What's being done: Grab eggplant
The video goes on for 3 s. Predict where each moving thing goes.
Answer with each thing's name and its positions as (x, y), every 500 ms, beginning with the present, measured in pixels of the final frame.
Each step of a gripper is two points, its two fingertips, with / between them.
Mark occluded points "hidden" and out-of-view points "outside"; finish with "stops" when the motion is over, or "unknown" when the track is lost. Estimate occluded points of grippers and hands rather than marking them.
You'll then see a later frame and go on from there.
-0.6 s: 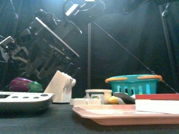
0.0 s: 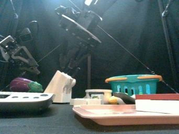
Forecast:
left gripper: (39, 74)/(38, 72) (40, 70)/(39, 70) (41, 67)/(40, 67) (43, 58)/(42, 59) (38, 61)/(41, 60) (13, 77)/(28, 79) (12, 88)/(29, 81)
right gripper: (62, 70)/(67, 72) (76, 70)/(81, 71) (90, 69)/(95, 69) (100, 62)/(105, 63) (110, 50)/(114, 55) (123, 54)/(124, 61) (126, 65)/(127, 70)

